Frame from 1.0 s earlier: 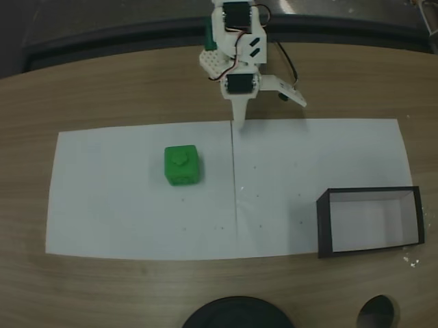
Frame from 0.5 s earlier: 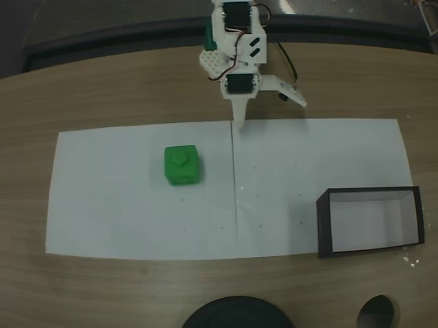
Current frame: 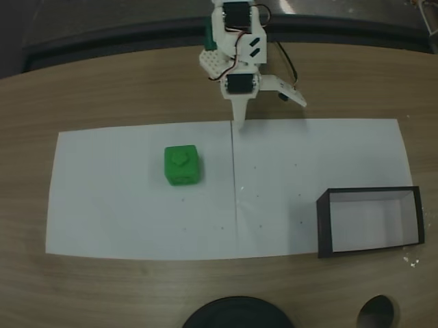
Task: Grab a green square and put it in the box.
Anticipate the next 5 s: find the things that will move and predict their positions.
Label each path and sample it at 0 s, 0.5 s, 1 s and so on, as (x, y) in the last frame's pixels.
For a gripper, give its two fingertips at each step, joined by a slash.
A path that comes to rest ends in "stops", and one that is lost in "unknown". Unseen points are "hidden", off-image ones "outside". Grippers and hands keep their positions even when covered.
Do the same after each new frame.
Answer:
green cube block: (182, 165) (182, 165) (182, 165) (182, 165) (182, 165) (182, 165) (182, 165) (182, 165) (211, 171) (316, 184) (381, 195)
white robot gripper: (239, 131)/(239, 128) (239, 131)/(239, 128) (250, 129)/(250, 126) (242, 130)/(242, 129) (203, 137)/(205, 136) (189, 143)/(192, 142) (181, 171)/(190, 153) (172, 188)/(187, 158) (204, 192)/(212, 164) (327, 203)/(306, 178) (399, 208)/(369, 190)

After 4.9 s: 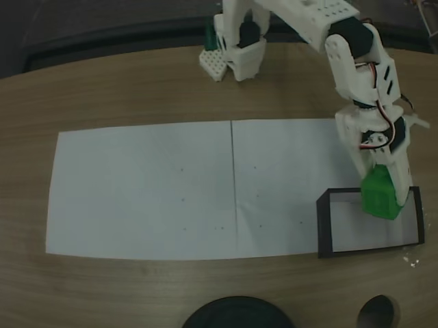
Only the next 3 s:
green cube block: (382, 192) (377, 206) (359, 217) (348, 224) stops
white robot gripper: (401, 205)/(370, 188) (392, 220)/(365, 198) (358, 136)/(345, 128) (315, 76)/(312, 77) (258, 54)/(257, 56) (236, 89)/(236, 89) (236, 131)/(236, 129)

